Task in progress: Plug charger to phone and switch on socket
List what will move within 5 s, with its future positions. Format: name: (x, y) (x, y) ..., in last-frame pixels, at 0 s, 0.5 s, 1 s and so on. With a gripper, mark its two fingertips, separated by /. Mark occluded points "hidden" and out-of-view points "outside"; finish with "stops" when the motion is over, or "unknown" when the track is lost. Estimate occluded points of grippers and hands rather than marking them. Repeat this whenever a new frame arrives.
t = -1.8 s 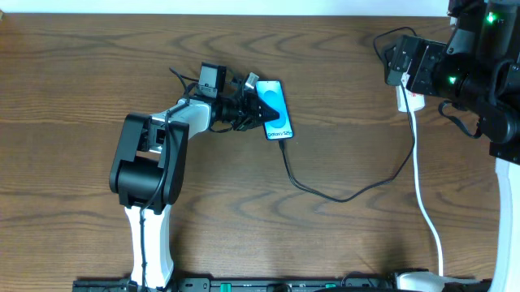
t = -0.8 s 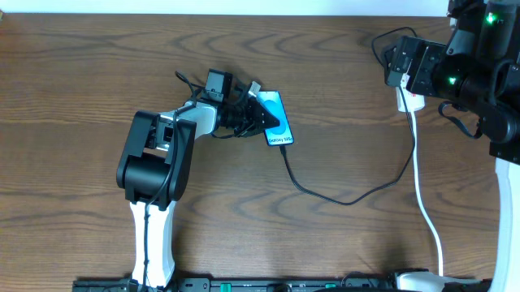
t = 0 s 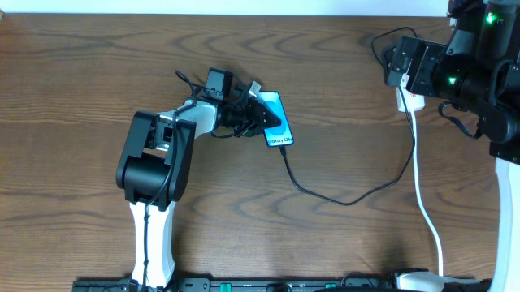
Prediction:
robot's left gripper: (275, 127)/(280, 124) (272, 127)/(277, 123) (267, 130)/(273, 126) (266, 130)/(272, 126) (265, 131)/(272, 129) (265, 131)/(271, 129) (253, 131)/(260, 128) (253, 130)/(259, 127) (252, 113)/(258, 109) (254, 109)/(261, 105) (258, 105)/(266, 100)

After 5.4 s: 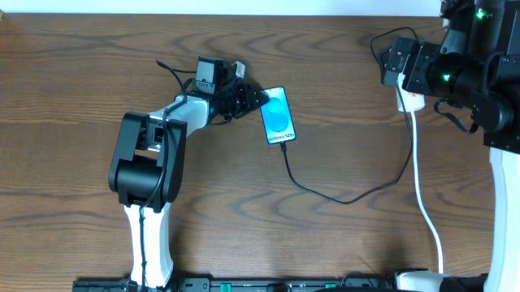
robot's left gripper: (260, 103)/(268, 99) (264, 99)/(272, 95) (251, 93)/(258, 87) (243, 91)/(251, 86) (208, 124)/(221, 122) (178, 135)/(195, 136) (157, 178)/(176, 179) (137, 197)/(187, 201) (136, 209)/(186, 213) stops
robot's right gripper: (380, 55)/(431, 65) (379, 55)/(428, 64) (392, 60)/(400, 61) (359, 74)/(359, 74) (386, 69)/(386, 69) (456, 85)/(456, 85) (460, 99)/(460, 99) (456, 122)/(456, 122) (456, 122)/(456, 122) (457, 112)/(457, 112) (456, 101)/(456, 101)

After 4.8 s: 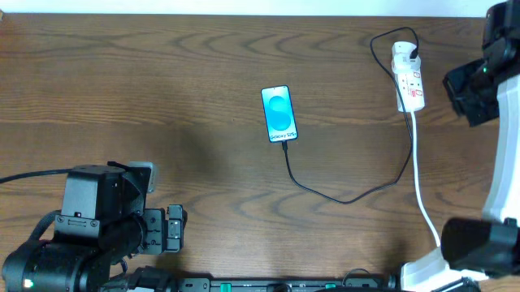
robot's right gripper: (458, 106)/(458, 106) (448, 94)/(448, 94) (449, 79)/(449, 79) (429, 71)/(429, 71) (421, 66)/(421, 66) (425, 69)/(425, 69) (424, 73)/(424, 73) (421, 72)/(421, 72) stops

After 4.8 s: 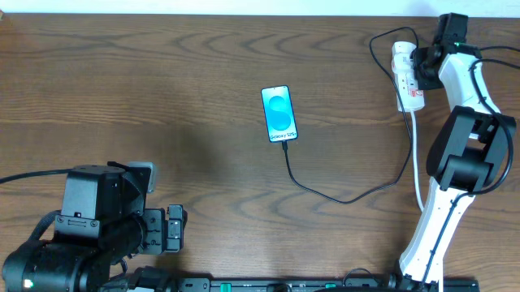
black charging cable: (400, 175) (400, 175) (400, 175) (400, 175) (400, 172) (403, 157) stops
robot's right gripper: (419, 72)/(419, 72) (418, 72)/(418, 72) (419, 72)/(419, 72) (418, 71)/(418, 71) (374, 68)/(374, 68) (406, 57)/(406, 57) (427, 66)/(427, 66) (451, 78)/(451, 78) (458, 81)/(458, 81) (504, 84)/(504, 84) outside

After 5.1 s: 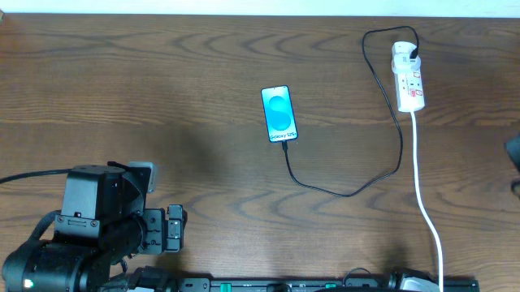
robot's right gripper: outside outside (515, 184)/outside (469, 187)/outside (422, 164)/(474, 173) (390, 157)/(436, 155) (389, 161)/(431, 166) (393, 162)/(435, 169) stops

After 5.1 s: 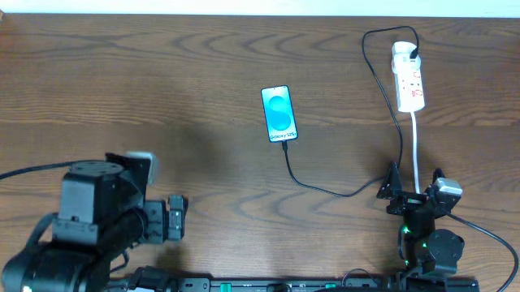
robot's left gripper: (136, 194)/(186, 200) (138, 196)/(187, 206) (150, 185)/(194, 195) (156, 172)/(198, 180) (155, 168)/(198, 176) (151, 165)/(194, 171) (151, 165)/(194, 171) (146, 165)/(190, 170) stops

